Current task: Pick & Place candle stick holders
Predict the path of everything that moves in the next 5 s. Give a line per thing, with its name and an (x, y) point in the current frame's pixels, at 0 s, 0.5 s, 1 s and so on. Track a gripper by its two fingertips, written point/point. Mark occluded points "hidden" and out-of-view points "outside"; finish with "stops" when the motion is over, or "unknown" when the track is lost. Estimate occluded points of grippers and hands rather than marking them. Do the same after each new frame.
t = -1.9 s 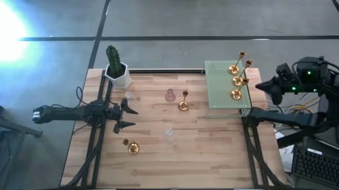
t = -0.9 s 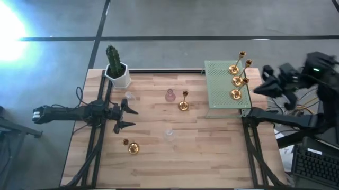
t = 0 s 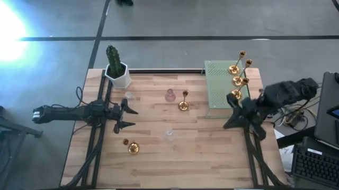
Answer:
robot's right gripper: (223, 128)/(223, 128) (209, 146)/(209, 146) (202, 152)/(202, 152) (193, 152)/(193, 152) (186, 150)/(186, 150) (177, 147)/(178, 146) (170, 144)/(175, 139) (164, 142)/(172, 134) (163, 137)/(171, 131) (161, 135)/(169, 128) (161, 131)/(169, 125)

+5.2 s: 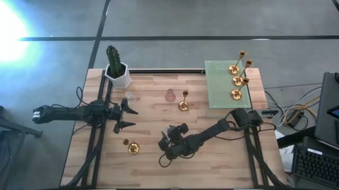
clear glass candle holder: (167, 132) (168, 131) (180, 124) (193, 117) (201, 111) (208, 107) (209, 101) (211, 97) (213, 96) (217, 94) (221, 92)
robot's right gripper: (161, 131)/(169, 125) (163, 128)/(166, 126) (172, 125)/(176, 123) (187, 115)/(191, 113) (203, 106)/(207, 105) (205, 102)/(209, 102) (205, 97)/(209, 96) (208, 93)/(212, 93) (211, 92)/(215, 92) (214, 90)/(218, 91) (219, 89)/(223, 89)

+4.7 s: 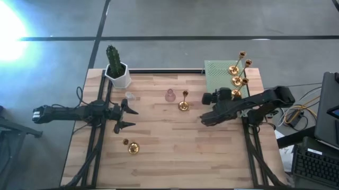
clear glass candle holder: (219, 93) (222, 91) (224, 90) (227, 90) (228, 90) (226, 91) (226, 92) stops
robot's right gripper: (216, 89)/(220, 90) (220, 88)/(224, 89) (221, 88)/(225, 88) (224, 88)/(228, 88) (226, 87)/(230, 88) (224, 89)/(231, 89) (221, 88)/(231, 88) (221, 89)/(230, 89) (222, 90)/(230, 90) (222, 91)/(230, 92) (220, 91)/(227, 91)

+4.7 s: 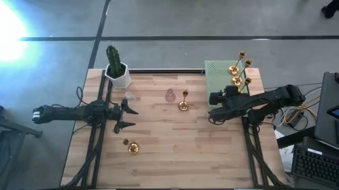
robot's right gripper: (221, 91)/(229, 91) (220, 92)/(227, 91) (221, 93)/(226, 93) (221, 95)/(226, 95) (223, 92)/(228, 92) (223, 89)/(228, 89) (220, 89)/(228, 88) (219, 92)/(230, 92) (214, 107)/(221, 105) (200, 146)/(204, 141) (194, 143)/(197, 141)

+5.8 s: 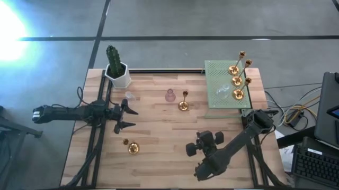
robot's right gripper: (197, 133)/(198, 133) (197, 133)/(197, 133) (208, 123)/(208, 123) (219, 115)/(219, 115) (217, 104)/(217, 104) (233, 83)/(233, 83) (222, 79)/(222, 79) (219, 85)/(219, 85) (225, 90)/(225, 90) (222, 90)/(224, 87) (223, 89)/(225, 85)

